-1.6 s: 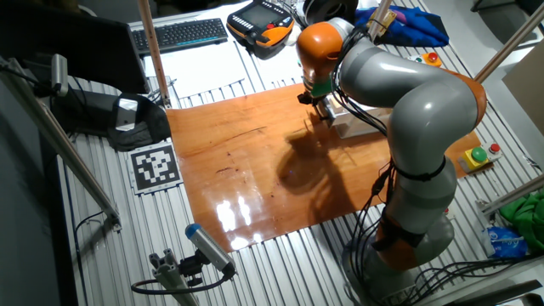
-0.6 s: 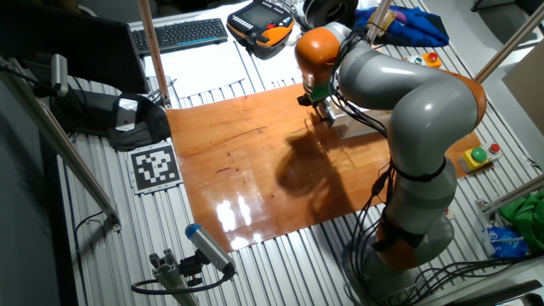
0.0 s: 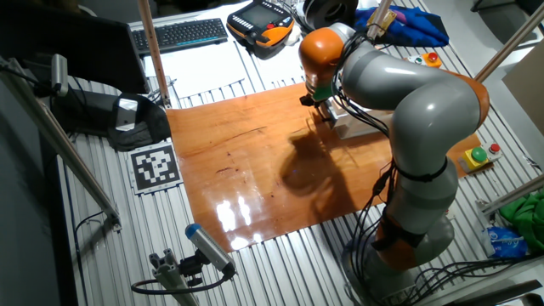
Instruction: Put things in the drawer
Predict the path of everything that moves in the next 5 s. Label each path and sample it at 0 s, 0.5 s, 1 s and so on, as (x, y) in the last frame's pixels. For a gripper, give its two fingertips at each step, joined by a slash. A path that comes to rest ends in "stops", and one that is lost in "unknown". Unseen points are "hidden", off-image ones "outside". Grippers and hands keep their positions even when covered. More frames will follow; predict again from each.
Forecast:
small drawer with dark handle: (349, 106) (352, 106) (354, 105) (356, 105) (357, 104) (358, 104) (359, 104) stops
gripper: (314, 106)/(315, 105) (316, 105)/(317, 105) (319, 105)/(320, 104) (321, 105)/(323, 104) (323, 104)/(324, 104) (323, 104)/(324, 103) (324, 104)/(325, 103) stops

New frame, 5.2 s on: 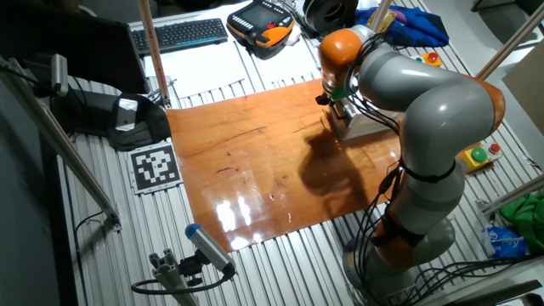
gripper: (328, 104)/(330, 104) (329, 104)/(331, 104) (331, 104)/(332, 103) (331, 104)/(333, 103) (333, 103)/(334, 103) (334, 104)/(336, 103) (331, 105)/(338, 102) (326, 103)/(338, 98) (318, 95)/(328, 92) (313, 95)/(314, 95) (310, 100)/(310, 100)

